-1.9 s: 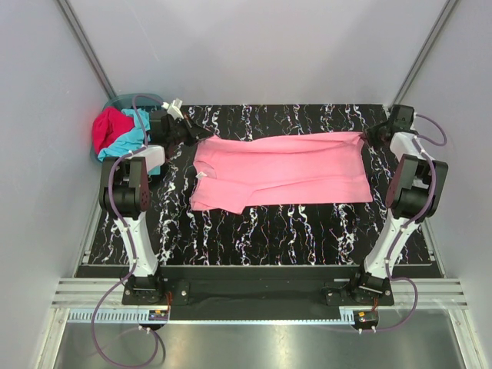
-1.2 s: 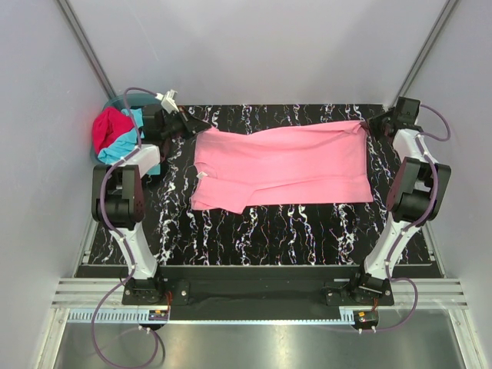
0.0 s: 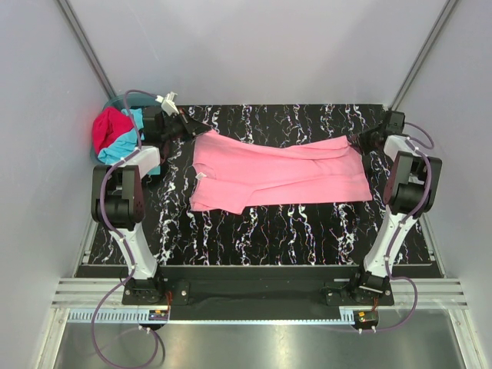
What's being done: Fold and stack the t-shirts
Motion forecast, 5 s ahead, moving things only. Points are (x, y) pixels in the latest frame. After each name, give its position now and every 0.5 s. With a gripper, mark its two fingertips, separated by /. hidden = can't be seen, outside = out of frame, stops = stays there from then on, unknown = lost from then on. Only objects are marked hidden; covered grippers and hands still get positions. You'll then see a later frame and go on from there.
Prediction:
pink t-shirt: (278, 174) (278, 174) (278, 174) (278, 173) (278, 173) (278, 173) (278, 173) (278, 173) (278, 173) (286, 165) (284, 168)
robot's right gripper: (349, 140)/(351, 145) (345, 143)/(347, 148) (345, 146)/(346, 151) (346, 147)/(346, 147) (346, 146)/(346, 146) (346, 142)/(347, 146) (348, 138)/(348, 140) (348, 139)/(348, 140) (348, 139)/(348, 139) (359, 101)/(359, 101) (359, 119)/(359, 119)

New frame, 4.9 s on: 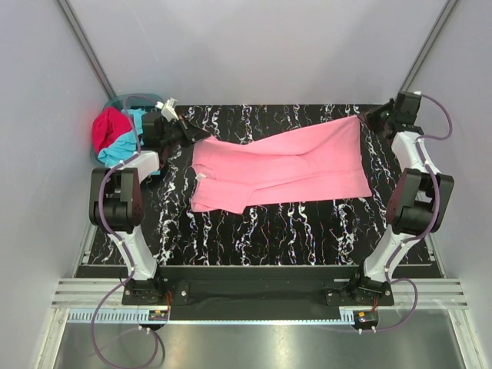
robot's left gripper: (209, 133)/(209, 133) (207, 138)/(207, 138) (207, 143)/(207, 143) (205, 145)/(211, 141) (206, 148)/(212, 143) (204, 150)/(210, 146) (206, 148)/(212, 144) (210, 149)/(212, 148) (212, 148)/(212, 148) (206, 106)/(206, 106) (206, 104)/(206, 104)
robot's right gripper: (359, 115)/(359, 115) (369, 132)/(369, 132) (376, 130)/(376, 130) (377, 127)/(377, 127) (377, 125)/(377, 125) (377, 125)/(377, 125) (377, 124)/(377, 124) (376, 124)/(376, 124) (376, 124)/(376, 124) (373, 126)/(373, 126) (372, 118)/(372, 118)

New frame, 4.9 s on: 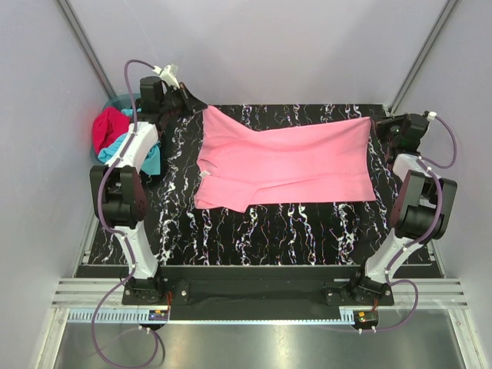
pink t-shirt: (282, 164) (281, 162) (281, 171) (279, 175) (279, 177) (280, 178) (280, 178) (279, 178) stops
robot's left gripper: (206, 105)/(206, 105) (205, 102)/(205, 102) (204, 124)/(204, 124) (200, 137)/(200, 137) (197, 152)/(197, 152) (195, 162)/(199, 160) (195, 168)/(204, 163) (205, 184)/(215, 178) (196, 165)/(204, 160) (201, 167)/(208, 163) (205, 170)/(211, 166)
robot's right gripper: (372, 118)/(372, 118) (371, 116)/(371, 116) (376, 136)/(376, 136) (374, 156)/(374, 156) (376, 165)/(376, 165) (376, 161)/(376, 167) (379, 145)/(380, 159) (371, 145)/(373, 159) (367, 152)/(369, 165) (365, 152)/(371, 163) (375, 168)/(383, 178)

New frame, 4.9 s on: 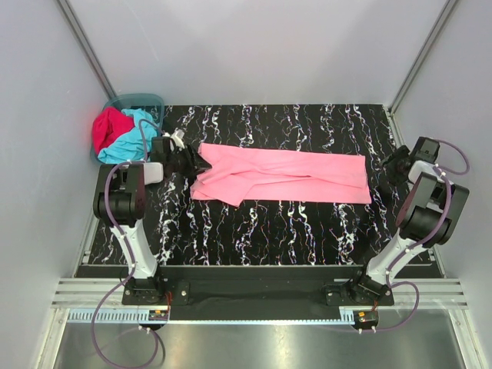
robot's left gripper: (205, 170)/(211, 166) (206, 174)/(213, 171) (198, 175)/(208, 172) (195, 176)/(205, 172) (202, 174)/(211, 171) (203, 175)/(211, 172) (204, 175)/(212, 172) (207, 175)/(208, 175) (215, 163)/(215, 163) (235, 141)/(235, 141) (245, 134)/(245, 134)
robot's right gripper: (377, 166)/(385, 177) (371, 169)/(379, 180) (374, 172)/(381, 183) (369, 172)/(377, 182) (364, 167)/(372, 178) (367, 175)/(376, 186) (356, 170)/(364, 180) (356, 175)/(356, 175) (354, 166)/(354, 166) (349, 174)/(349, 174) (326, 200)/(326, 200)

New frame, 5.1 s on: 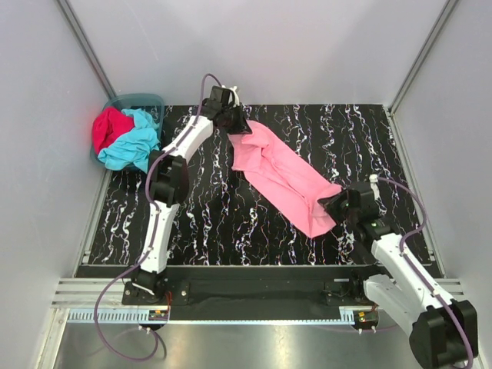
pink t-shirt: (283, 177) (275, 183) (267, 188) stops
robot's left gripper: (251, 132)/(251, 132) (259, 135)/(259, 135) (261, 130)/(262, 129) (243, 132)/(255, 131) (221, 131)/(235, 130) (219, 190)/(230, 186) (237, 194)/(247, 191) (238, 195)/(249, 193) stops
robot's right gripper: (320, 202)/(320, 202) (281, 223)/(281, 223) (249, 239)/(249, 239) (248, 232)/(253, 233) (255, 202)/(270, 204) (281, 162)/(295, 167) (282, 196)/(293, 200) (263, 228)/(275, 230) (262, 226)/(274, 227) (259, 217)/(271, 219) (257, 217)/(269, 219)

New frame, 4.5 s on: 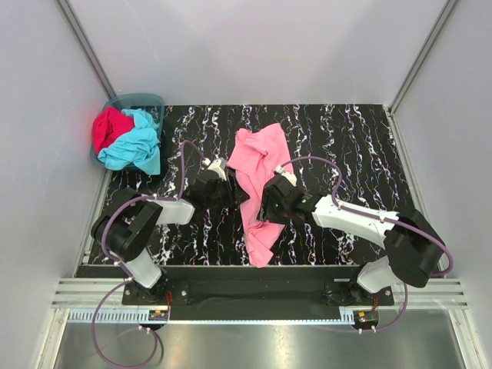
pink t-shirt: (264, 189) (264, 189) (264, 189) (264, 189) (264, 189) (264, 188) (264, 188) (264, 188) (266, 191) (272, 201) (273, 202)
robot's right gripper: (259, 218)/(271, 219) (257, 217)/(269, 219) (266, 219)/(278, 221) (264, 220)/(275, 222) (267, 221)/(267, 221) (269, 217)/(272, 217) (270, 218)/(273, 218) (269, 219)/(269, 219) (287, 214)/(287, 214) (321, 242)/(321, 242) (313, 251)/(317, 254)

